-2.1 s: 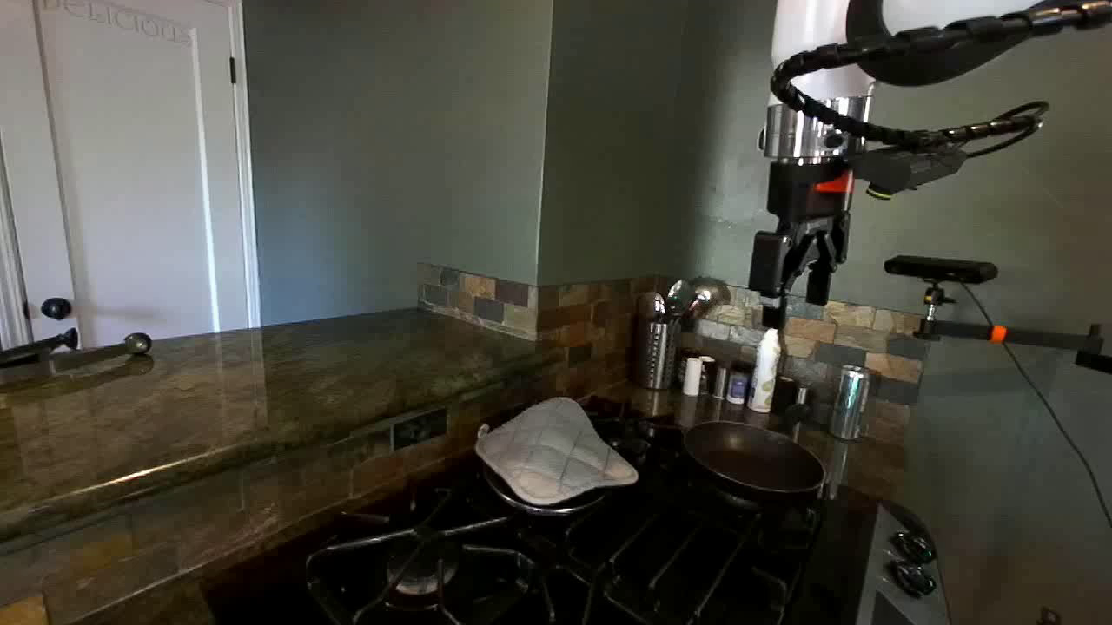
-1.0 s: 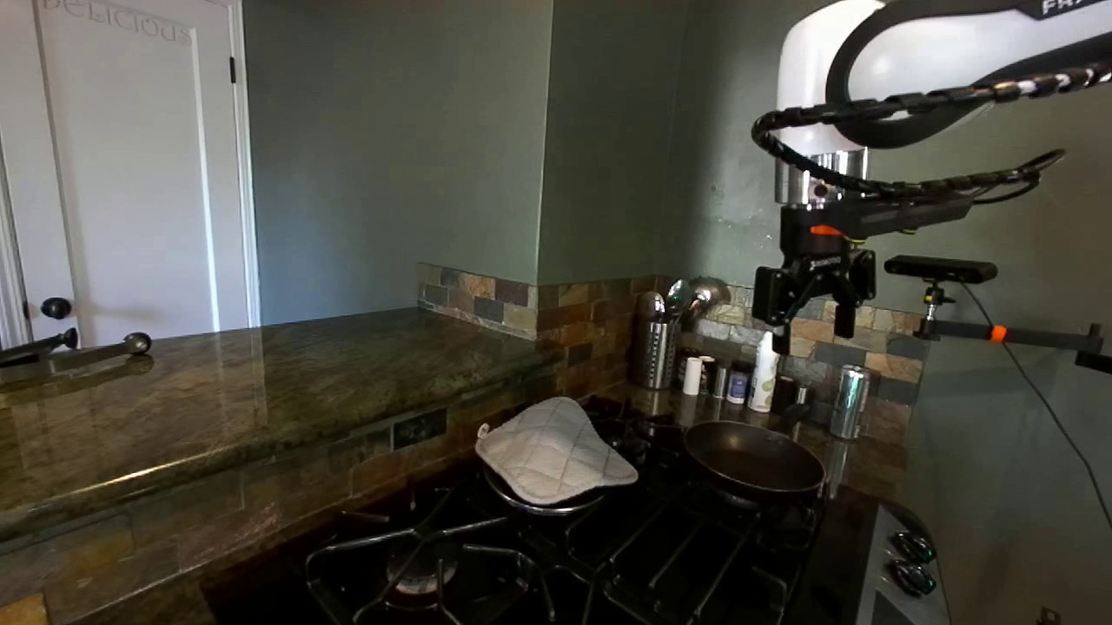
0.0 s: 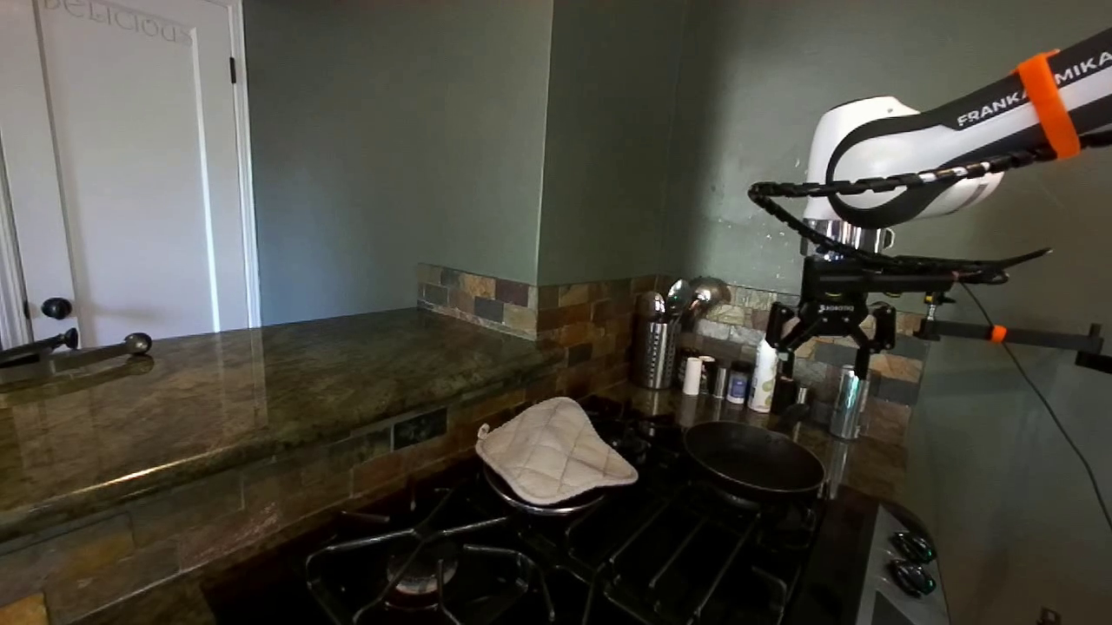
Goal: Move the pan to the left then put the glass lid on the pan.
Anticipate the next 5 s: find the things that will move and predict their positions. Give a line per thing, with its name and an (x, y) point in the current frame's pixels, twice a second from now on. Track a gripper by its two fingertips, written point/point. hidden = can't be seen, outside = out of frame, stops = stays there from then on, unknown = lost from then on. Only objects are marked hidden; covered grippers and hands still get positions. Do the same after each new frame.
gripper: (858, 377)/(791, 377) (845, 403)/(781, 393) (834, 420)/(774, 407) (822, 421)/(766, 408) (820, 432)/(765, 419) (815, 445)/(761, 430) (800, 451)/(762, 440) (798, 451)/(760, 440) (790, 452)/(762, 444) (786, 452)/(758, 444) (774, 452)/(746, 445)

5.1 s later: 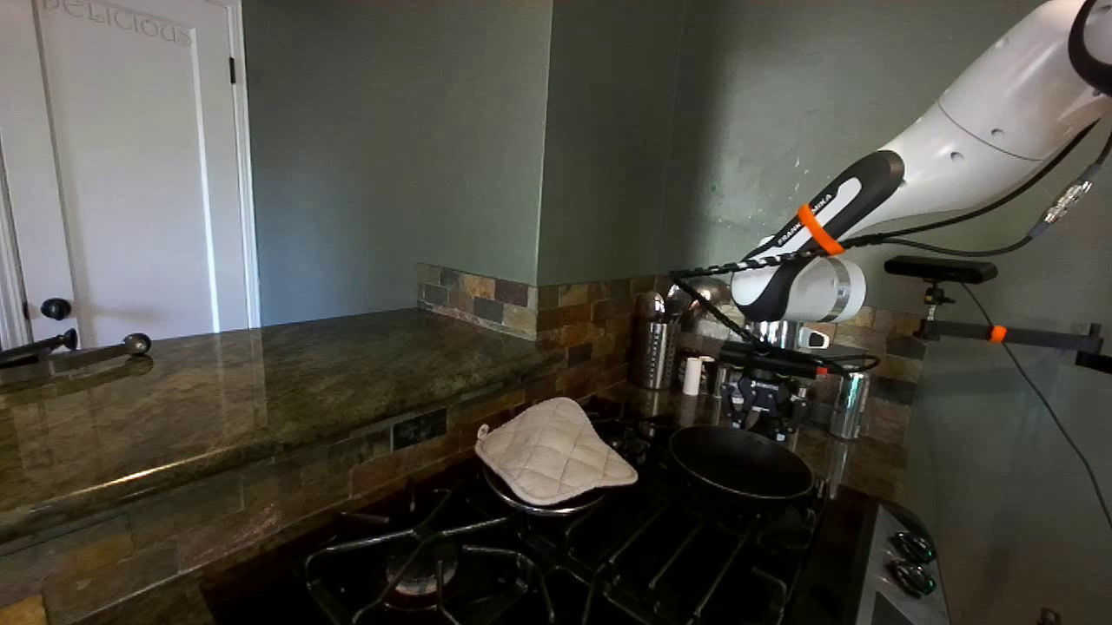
dark frying pan: (742, 462) (728, 473) (725, 490) (723, 494) (721, 498) (712, 505) (691, 522) (661, 546) (640, 564) (626, 576) (612, 585)
gripper: (772, 453)/(744, 446) (754, 460)/(725, 454) (749, 471)/(718, 465) (744, 472)/(713, 466) (744, 473)/(713, 467) (739, 476)/(707, 470) (715, 488)/(682, 483) (689, 505)/(654, 500) (672, 521)/(636, 515) (661, 536)/(622, 531) (650, 540)/(611, 535)

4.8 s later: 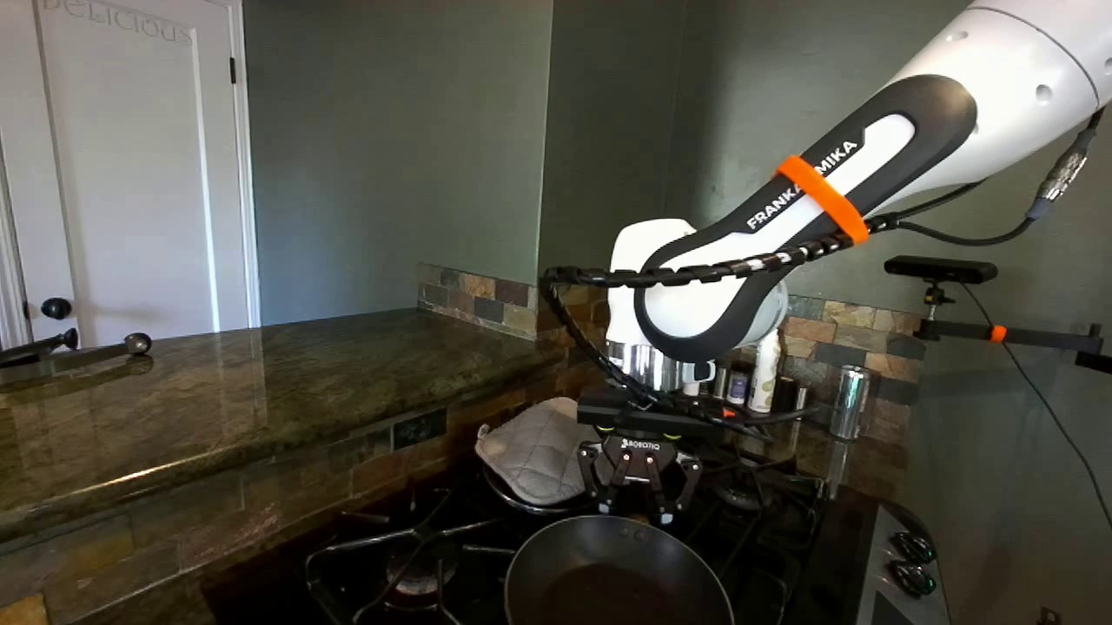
dark frying pan: (619, 583) (602, 587) (594, 597) stops
gripper: (655, 541)/(616, 535) (643, 544)/(603, 538) (635, 552)/(595, 547) (633, 553)/(593, 549) (652, 543)/(576, 536) (651, 505)/(576, 495) (647, 428)/(581, 427) (634, 398)/(577, 404) (618, 400)/(563, 406) (598, 421)/(548, 432) (591, 435)/(542, 448)

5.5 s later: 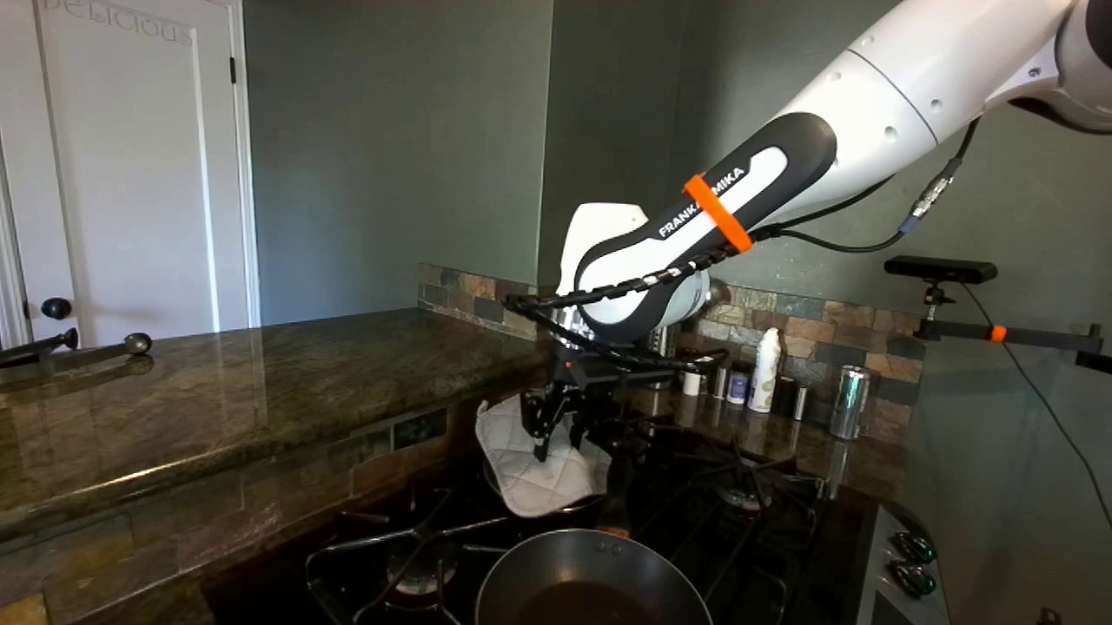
white quilted pot holder: (546, 457) (544, 450) (542, 453) (542, 453) (542, 453) (542, 448) (542, 446) (547, 443) (564, 440) (579, 439) (589, 441)
glass lid: (546, 476) (537, 467) (535, 465) (535, 465) (535, 465) (534, 461) (533, 458) (538, 453) (554, 450) (569, 450) (579, 450)
gripper: (572, 452)/(542, 459) (558, 453)/(550, 455) (567, 448)/(540, 453) (566, 419)/(517, 424) (561, 436)/(512, 445) (552, 437)/(518, 444) (548, 435)/(519, 442) (554, 432)/(526, 438) (572, 428)/(544, 433) (585, 429)/(558, 435) (604, 427)/(577, 432)

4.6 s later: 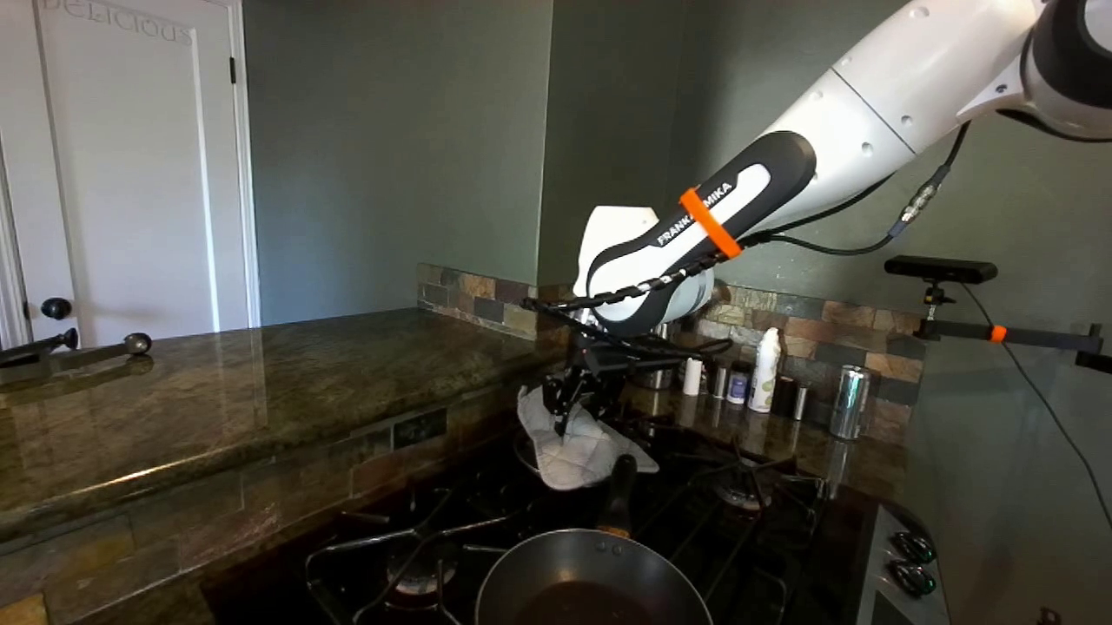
white quilted pot holder: (582, 439) (591, 441) (599, 443) (599, 446) (599, 444) (599, 444) (598, 441) (603, 437) (610, 432) (617, 425) (624, 416)
glass lid: (572, 450) (580, 450) (589, 450) (589, 450) (589, 450) (589, 450) (587, 448) (594, 444) (601, 438) (607, 432) (613, 423)
gripper: (589, 428)/(562, 434) (605, 426)/(579, 432) (623, 422)/(578, 432) (629, 427)/(586, 438) (619, 418)/(573, 427) (610, 430)/(577, 437) (604, 427)/(577, 432) (607, 426)/(580, 431) (619, 422)/(593, 426) (623, 413)/(597, 417) (631, 404)/(605, 408)

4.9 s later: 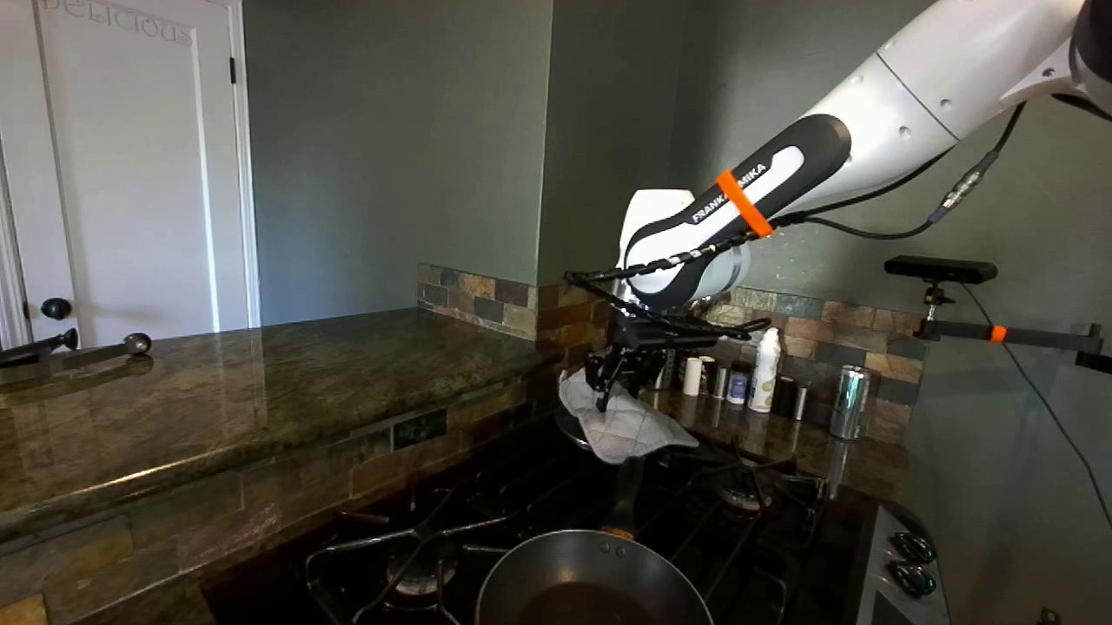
white quilted pot holder: (622, 418) (627, 409) (626, 405) (614, 402) (599, 408) (602, 428) (618, 454) (635, 486) (646, 521) (648, 540) (650, 547)
glass lid: (612, 425) (615, 418) (612, 412) (600, 409) (584, 417) (585, 438) (598, 466) (612, 498) (622, 533) (622, 553) (622, 559)
gripper: (629, 407)/(603, 410) (634, 399)/(608, 402) (636, 394)/(609, 398) (623, 389)/(596, 393) (602, 390)/(574, 397) (613, 400)/(582, 408) (623, 419)/(587, 429) (639, 446)/(599, 460) (648, 475)/(603, 491) (645, 492)/(597, 507) (645, 497)/(596, 512)

